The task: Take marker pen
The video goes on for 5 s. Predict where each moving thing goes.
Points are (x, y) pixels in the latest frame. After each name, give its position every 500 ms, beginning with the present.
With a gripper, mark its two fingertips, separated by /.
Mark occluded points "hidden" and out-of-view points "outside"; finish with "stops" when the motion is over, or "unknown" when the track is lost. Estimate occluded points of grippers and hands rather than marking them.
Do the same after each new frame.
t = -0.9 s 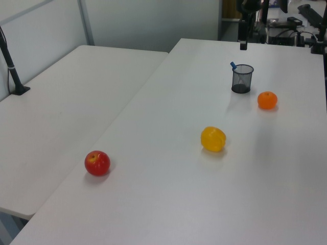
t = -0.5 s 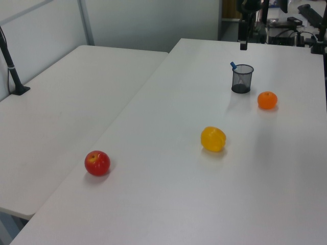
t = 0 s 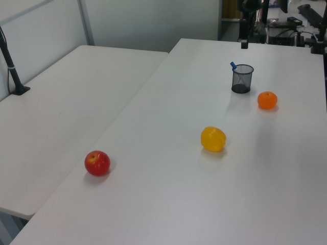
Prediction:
white marker with blue cap: (240, 77) (240, 77) (240, 77) (240, 77) (240, 77) (240, 77) (239, 75) (238, 55) (236, 41) (231, 56) (234, 81)
gripper: (250, 37)/(244, 49) (255, 31)/(251, 42) (251, 35)/(247, 45) (242, 46)/(238, 56) (236, 60)/(233, 67) (234, 66)/(233, 69) (233, 64)/(232, 66) (232, 46)/(231, 48) (232, 28)/(230, 30) (225, 42)/(223, 43) (225, 68)/(224, 70)

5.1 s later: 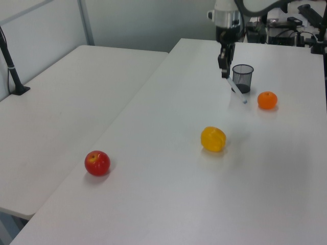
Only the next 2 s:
white marker with blue cap: (235, 88) (241, 109) (239, 117) (234, 125) (234, 126)
gripper: (226, 76)/(225, 78) (231, 99)/(230, 101) (228, 107)/(227, 110) (229, 103)/(226, 111) (227, 95)/(222, 107)

